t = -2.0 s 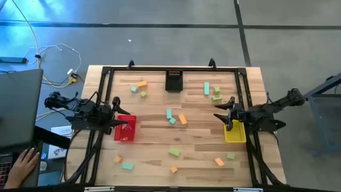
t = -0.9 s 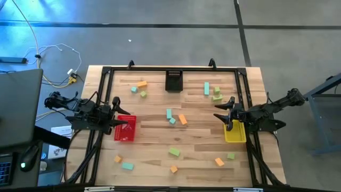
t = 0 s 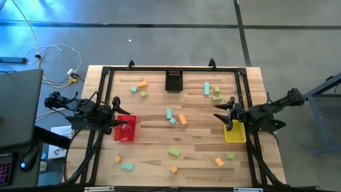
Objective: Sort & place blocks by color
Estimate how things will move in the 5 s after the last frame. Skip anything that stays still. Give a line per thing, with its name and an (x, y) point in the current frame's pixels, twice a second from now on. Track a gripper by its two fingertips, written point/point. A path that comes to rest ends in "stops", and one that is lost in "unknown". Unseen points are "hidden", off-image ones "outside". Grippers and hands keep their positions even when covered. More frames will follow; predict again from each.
robot's left gripper: (130, 115)/(128, 122) (130, 115)/(128, 122) (130, 115)/(129, 122) (131, 108)/(131, 115) (125, 93)/(129, 99) (125, 86)/(130, 92) (128, 83)/(134, 88) (129, 84)/(136, 88) (129, 87)/(136, 89) (129, 88)/(136, 90) (131, 89)/(138, 91)

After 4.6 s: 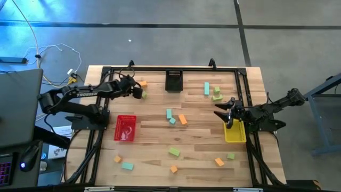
robot's left gripper: (130, 89)/(137, 91) (131, 88)/(138, 90) (131, 89)/(138, 91) (134, 90)/(137, 92) (134, 94)/(137, 96) (130, 108)/(131, 111) (125, 119)/(126, 121) (124, 121)/(126, 124) (124, 121)/(126, 125) (124, 121)/(128, 126) (130, 121)/(133, 127)
robot's right gripper: (214, 112)/(215, 105) (214, 110)/(215, 104) (214, 110)/(215, 104) (215, 107)/(216, 102) (216, 103)/(218, 98) (218, 99)/(221, 95) (214, 100)/(217, 95) (199, 109)/(203, 103) (192, 113)/(197, 108) (183, 114)/(189, 110) (181, 116)/(187, 113)

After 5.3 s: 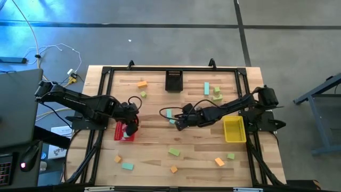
robot's left gripper: (136, 120)/(139, 126) (137, 119)/(140, 124) (137, 118)/(140, 124) (138, 118)/(140, 124) (139, 117)/(141, 123) (139, 117)/(142, 123) (140, 117)/(142, 123) (141, 117)/(143, 123) (142, 107)/(145, 113) (139, 95)/(143, 100) (140, 93)/(145, 98)
robot's right gripper: (179, 119)/(185, 116) (180, 123)/(186, 120) (182, 123)/(185, 121) (190, 124)/(193, 122) (206, 121)/(209, 119) (222, 123)/(226, 122) (231, 131)/(235, 131) (232, 133)/(238, 133) (229, 132)/(236, 132) (222, 127)/(229, 126) (221, 124)/(227, 123)

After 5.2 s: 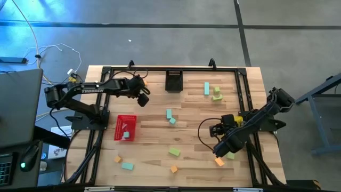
green cube: hidden (143, 94) (143, 94) (143, 94) hidden hidden hidden hidden (172, 84) (173, 85) hidden
robot's left gripper: (140, 92)/(145, 97) (142, 93)/(147, 98) (141, 93)/(146, 98) (143, 92)/(148, 97) (144, 93)/(147, 96) (146, 95)/(147, 97) (157, 91)/(158, 94) (165, 82)/(167, 84) (170, 83)/(172, 86) stops
robot's right gripper: (221, 123)/(227, 123) (221, 123)/(227, 123) (221, 123)/(227, 123) (220, 123)/(227, 123) (220, 124)/(226, 123) (220, 124)/(226, 123) (220, 124)/(226, 123) (217, 120)/(223, 119) (214, 118)/(220, 118) (212, 125)/(218, 124) (208, 139)/(213, 137)

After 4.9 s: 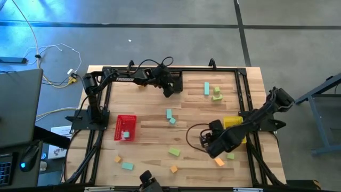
orange rectangular block: (220, 162) hidden hidden (220, 162) (220, 162) (219, 162) (219, 162) (219, 162) (220, 156) (221, 149) (223, 142)
robot's left gripper: (169, 83)/(172, 88) (169, 84)/(172, 89) (169, 105)/(170, 111) (168, 122)/(169, 129) (164, 139)/(163, 146) (162, 141)/(161, 149) (160, 137)/(159, 145) (160, 133)/(159, 141) (158, 126)/(158, 134) (158, 118)/(158, 125) (155, 119)/(155, 126)
robot's right gripper: (208, 136)/(213, 134) (207, 150)/(212, 148) (214, 161)/(219, 158) (222, 165)/(227, 162) (221, 164)/(226, 160) (218, 166)/(225, 161) (217, 165)/(224, 161) (219, 166)/(224, 163) (219, 165)/(223, 163) (218, 162)/(221, 160) (223, 145)/(227, 143)

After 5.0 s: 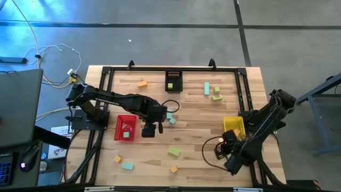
robot's left gripper: (155, 119)/(155, 126) (158, 121)/(158, 128) (158, 123)/(157, 130) (162, 127)/(159, 134) (162, 125)/(159, 133) (171, 120)/(167, 129) (175, 115)/(171, 123) (174, 116)/(170, 124) (176, 119)/(172, 126) (172, 125)/(170, 128) (162, 130)/(160, 133)
robot's right gripper: (223, 145)/(227, 143) (233, 133)/(237, 132) (232, 130)/(236, 129) (230, 130)/(236, 128) (222, 126)/(228, 124) (219, 122)/(225, 120) (218, 122)/(224, 120) (217, 122)/(223, 120) (216, 122)/(222, 120) (216, 122)/(222, 121) (215, 120)/(221, 118)

